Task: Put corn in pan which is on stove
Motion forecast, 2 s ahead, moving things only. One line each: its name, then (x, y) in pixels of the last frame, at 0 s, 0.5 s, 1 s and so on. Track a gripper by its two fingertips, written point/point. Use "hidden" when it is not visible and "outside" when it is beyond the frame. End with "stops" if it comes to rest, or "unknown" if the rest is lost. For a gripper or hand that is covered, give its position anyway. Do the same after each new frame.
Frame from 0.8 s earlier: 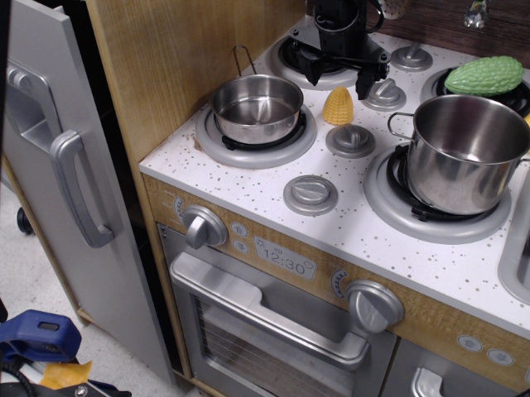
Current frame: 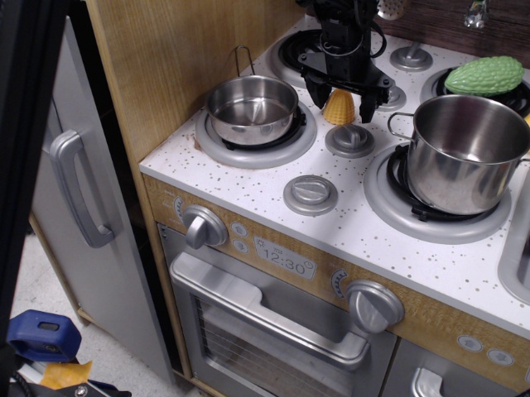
yellow toy corn: (338, 107) (337, 106) (330, 97) (300, 69) (282, 53)
black robot gripper: (320, 108)/(365, 122) (322, 111)/(358, 122) (314, 101)/(345, 113) (283, 72)/(316, 87) (264, 55)/(299, 71)

